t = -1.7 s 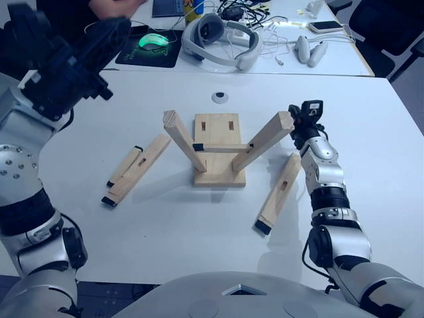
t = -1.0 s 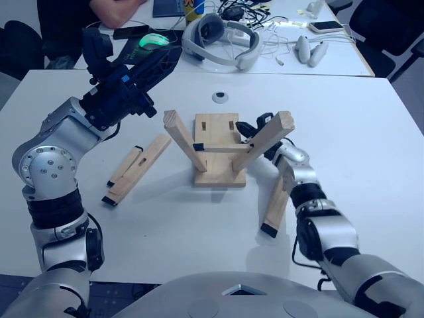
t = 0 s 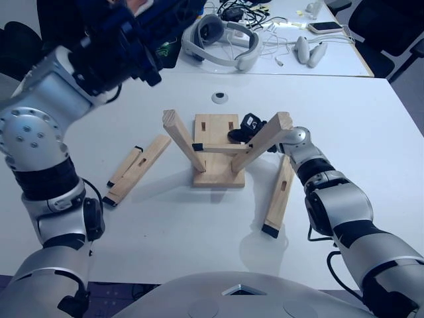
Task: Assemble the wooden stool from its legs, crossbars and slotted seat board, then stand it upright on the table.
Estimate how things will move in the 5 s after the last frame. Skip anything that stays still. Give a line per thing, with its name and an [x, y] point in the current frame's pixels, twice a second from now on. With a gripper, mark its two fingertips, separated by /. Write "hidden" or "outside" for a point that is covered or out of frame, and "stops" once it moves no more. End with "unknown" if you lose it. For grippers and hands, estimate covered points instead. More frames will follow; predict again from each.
partly assembled wooden stool: [222, 148] [222, 147] [224, 148] [226, 149] [228, 150] [227, 150] [225, 146] [219, 139] [218, 137] stops
left gripper: [206, 0]/[209, 0] [231, 46]/[233, 49] outside outside outside [230, 101]/[231, 105] [184, 75]/[186, 78] [174, 105]/[177, 108] [151, 119]/[154, 120] [129, 112]/[132, 113] [105, 91]/[108, 91]
right gripper: [227, 136]/[228, 133] [226, 135]/[227, 133] [226, 136]/[227, 133] [226, 136]/[227, 134] [226, 137]/[227, 134] [224, 136]/[224, 133] [222, 129]/[223, 127] [227, 122]/[229, 119] [261, 115]/[264, 114] [282, 116]/[285, 114] [306, 109]/[309, 108]

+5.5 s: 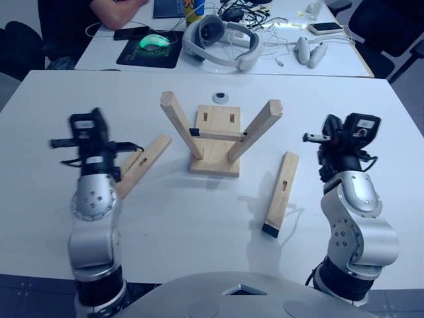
partly assembled wooden stool: [218, 136] [224, 133] [225, 130] [222, 127] [219, 124] [218, 123] [219, 123] [219, 123] [203, 136] [194, 144] [202, 144]
slotted wooden leg: [137, 170] [137, 170] [137, 170] [137, 170] [137, 170] [137, 170] [137, 170] [137, 170] [126, 166] [117, 165] [116, 166]
short wooden crossbar with black ends: [125, 166] [125, 166] [125, 166] [125, 166] [125, 166] [125, 166] [125, 166] [125, 166] hidden [104, 166] [104, 166]
left gripper: [95, 108]/[99, 108] [163, 127]/[166, 128] [176, 95]/[179, 95] [184, 112]/[187, 114] [193, 130]/[196, 132] [190, 142]/[192, 144] [178, 150]/[180, 152] [166, 158]/[167, 160] [144, 158]/[146, 160] [152, 155]/[154, 157] [172, 150]/[174, 152]
right gripper: [328, 116]/[331, 115] [286, 115]/[289, 113] [284, 97]/[287, 95] [267, 113]/[270, 111] [251, 129]/[254, 127] [243, 135]/[245, 133] [240, 134]/[243, 132] [238, 134]/[240, 132] [202, 141]/[204, 139] [216, 144]/[217, 142] [239, 158]/[240, 155]

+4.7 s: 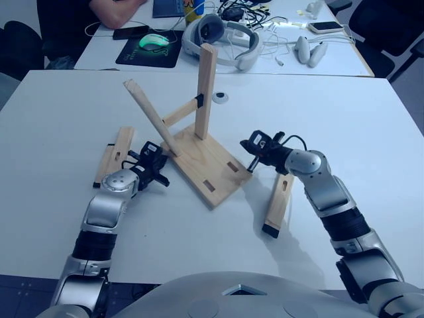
partly assembled wooden stool: [196, 144] [206, 144] stops
slotted wooden leg: [280, 194] [280, 194] [280, 194] [280, 194] [280, 194] [280, 194] [280, 194] [280, 194] [282, 194] [286, 193] [273, 180]
left gripper: [165, 154]/[167, 156] [177, 146]/[179, 148] [179, 145]/[181, 147] [180, 144]/[182, 146] [178, 139]/[180, 141] [146, 131]/[148, 131] [150, 134]/[152, 135] [154, 138]/[157, 138] [156, 139]/[159, 140] [155, 137]/[158, 137] [156, 131]/[158, 131]
right gripper: [240, 143]/[241, 141] [238, 168]/[239, 165] [233, 173]/[234, 171] [231, 175]/[232, 173] [233, 150]/[234, 148] [298, 154]/[299, 152] [290, 163]/[302, 163] [281, 172]/[305, 173] [276, 178]/[304, 179] [275, 182]/[298, 180] [261, 169]/[282, 168]

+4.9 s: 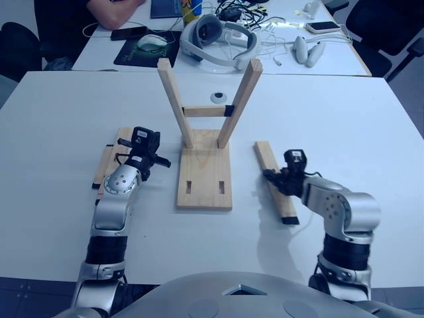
slotted wooden leg: [276, 182] [262, 169] [266, 168] stops
slotted wooden leg: [116, 166] [116, 166] [116, 166] [116, 166] [116, 166] [122, 166] [129, 166] stops
short wooden crossbar with black ends: [104, 166] [104, 166] [104, 166] [104, 166] [104, 166] [104, 166] [104, 166] [104, 166] [103, 166] [93, 112] hidden
left gripper: [157, 132]/[160, 133] [151, 127]/[154, 127] [146, 121]/[149, 121] [119, 136]/[131, 137] [92, 151]/[114, 153] [84, 161]/[114, 164] [88, 163]/[121, 167] [91, 162]/[120, 166] [97, 162]/[112, 164] [85, 113]/[100, 115] [74, 0]/[97, 0]
right gripper: [263, 172]/[284, 171] [253, 158]/[272, 158] [252, 129]/[278, 133] [273, 129]/[299, 135] [294, 129]/[320, 137] [301, 128]/[327, 138] [301, 123]/[327, 133] [301, 119]/[327, 129] [303, 114]/[329, 124] [307, 87]/[335, 97] [264, 0]/[301, 0]

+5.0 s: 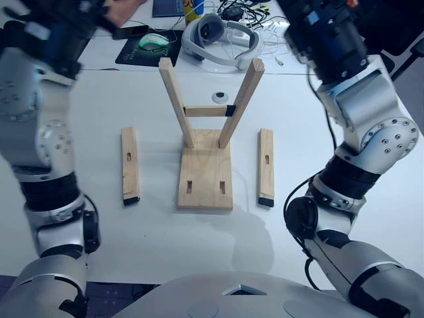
short wooden crossbar with black ends: hidden hidden hidden [227, 48] [255, 82] [282, 116] [295, 136] [287, 136] [288, 142] [288, 144] [286, 146]
left gripper: [74, 0]/[97, 0] [124, 12]/[145, 17] [175, 23]/[193, 35] [213, 32]/[230, 49] [204, 32]/[226, 49] [196, 32]/[222, 50] [199, 37]/[227, 54] [221, 48]/[246, 63] stops
right gripper: [264, 0]/[301, 0] [249, 5]/[277, 5] [234, 10]/[253, 9] [227, 22]/[238, 21] [255, 61]/[264, 60] [282, 99]/[290, 100] [296, 123]/[304, 124] [290, 124]/[297, 125] [292, 130]/[298, 130] [291, 132]/[298, 133] [288, 134]/[295, 135]

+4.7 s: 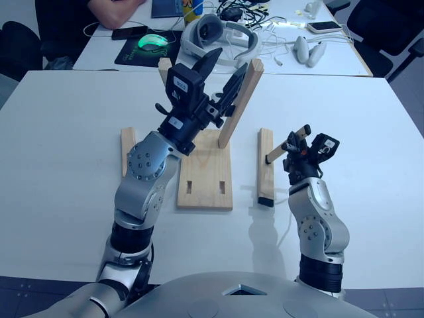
short wooden crossbar with black ends: [288, 144] [285, 147] [282, 150] [281, 150] [280, 152] [278, 152] [276, 152] [274, 152] [274, 152] [277, 153] [278, 153]
left gripper: [222, 48]/[247, 62] [221, 47]/[246, 62] [221, 46]/[246, 62] [217, 47]/[242, 62] [211, 47]/[237, 62] [204, 50]/[230, 63] [197, 52]/[223, 64] [189, 55]/[216, 66] [182, 57]/[209, 66] [182, 58]/[208, 68] [182, 60]/[207, 69]
right gripper: [291, 133]/[297, 133] [286, 135]/[294, 136] [281, 138]/[290, 139] [279, 140]/[289, 140] [278, 141]/[288, 142] [278, 117]/[287, 117] [277, 94]/[285, 93] [276, 70]/[284, 68] [267, 68]/[271, 66] [285, 39]/[290, 37] [297, 24]/[302, 22]

